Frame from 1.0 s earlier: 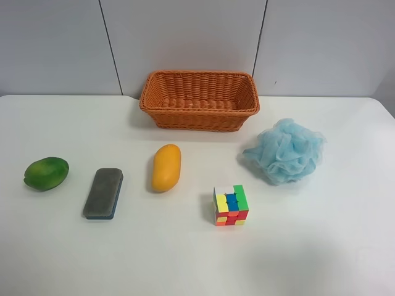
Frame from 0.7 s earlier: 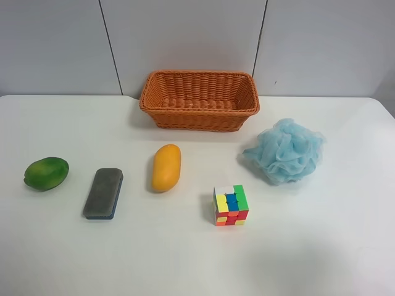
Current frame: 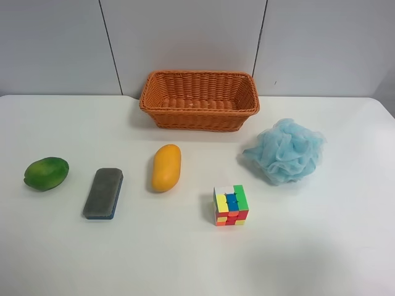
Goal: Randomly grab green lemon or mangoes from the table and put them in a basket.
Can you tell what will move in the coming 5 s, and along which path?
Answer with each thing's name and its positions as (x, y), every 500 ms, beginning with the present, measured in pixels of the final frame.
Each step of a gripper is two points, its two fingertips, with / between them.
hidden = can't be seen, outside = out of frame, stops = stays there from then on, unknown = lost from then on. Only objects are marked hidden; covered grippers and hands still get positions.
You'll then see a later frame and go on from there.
yellow mango: (167, 168) (167, 168) (167, 168) (167, 168) (167, 168) (167, 168) (168, 169) (168, 170) (169, 171) (169, 167) (186, 55)
black robot gripper: outside outside outside (113, 111)/(120, 109) (126, 150)/(172, 149) (140, 163)/(183, 164) (145, 168)/(183, 168) (149, 172)/(184, 173) (154, 176)/(185, 177) (154, 170)/(185, 173) (171, 62)/(203, 66)

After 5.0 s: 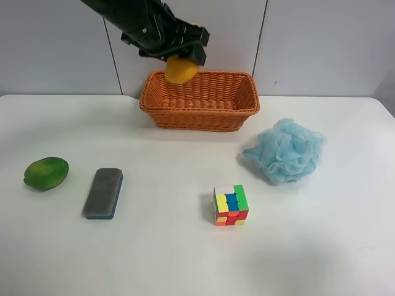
yellow mango: (185, 55) (202, 57) (203, 69) (201, 102) stops
black robot gripper: (169, 62)/(202, 65) (189, 66)/(215, 68) (191, 77)/(215, 79) (185, 78)/(221, 83) (171, 48)/(213, 58) outside outside outside outside outside outside

